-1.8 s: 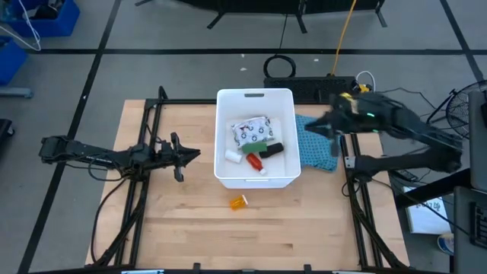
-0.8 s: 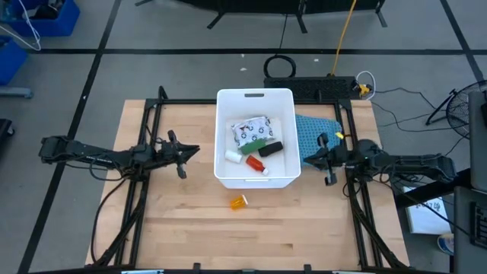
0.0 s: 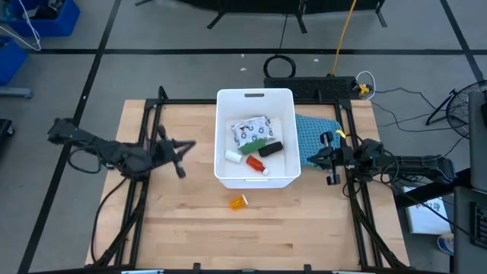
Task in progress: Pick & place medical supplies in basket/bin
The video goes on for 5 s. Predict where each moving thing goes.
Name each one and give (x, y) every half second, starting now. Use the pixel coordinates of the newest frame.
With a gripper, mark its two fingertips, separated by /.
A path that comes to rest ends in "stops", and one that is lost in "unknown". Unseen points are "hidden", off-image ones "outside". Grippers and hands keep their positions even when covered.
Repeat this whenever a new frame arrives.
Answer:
orange pill bottle with white cap: (239, 202) (239, 202) (239, 202) (239, 202) (239, 202) (240, 203) (237, 208) (221, 201) (194, 172) (191, 151) (224, 143)
robot's left gripper: (197, 141)/(197, 142) (216, 190)/(217, 193) (236, 202)/(240, 217) (233, 196)/(238, 212) (235, 193)/(240, 209) (234, 196)/(238, 210) (235, 202)/(236, 210) (212, 199)/(212, 210) (193, 164)/(192, 176) (183, 141)/(185, 150) (216, 115)/(219, 125)

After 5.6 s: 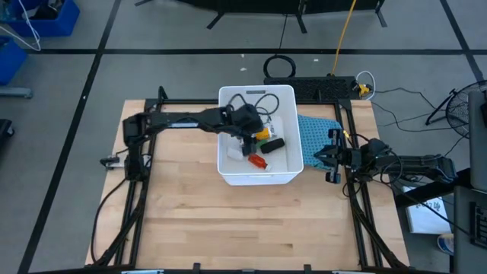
orange pill bottle with white cap: (263, 133) (258, 150) (256, 160) stops
red bottle with white cap: (259, 161) (257, 168) (256, 172) stops
robot's left gripper: (258, 132)/(259, 140) (253, 130)/(255, 144) (231, 127)/(231, 141) (197, 165)/(197, 165) (187, 164)/(187, 165) (189, 165)/(189, 165) stops
robot's right gripper: (314, 156)/(314, 156) (313, 156)/(313, 156) (311, 157)/(311, 157) (308, 155)/(308, 155) (304, 155)/(304, 155) stops

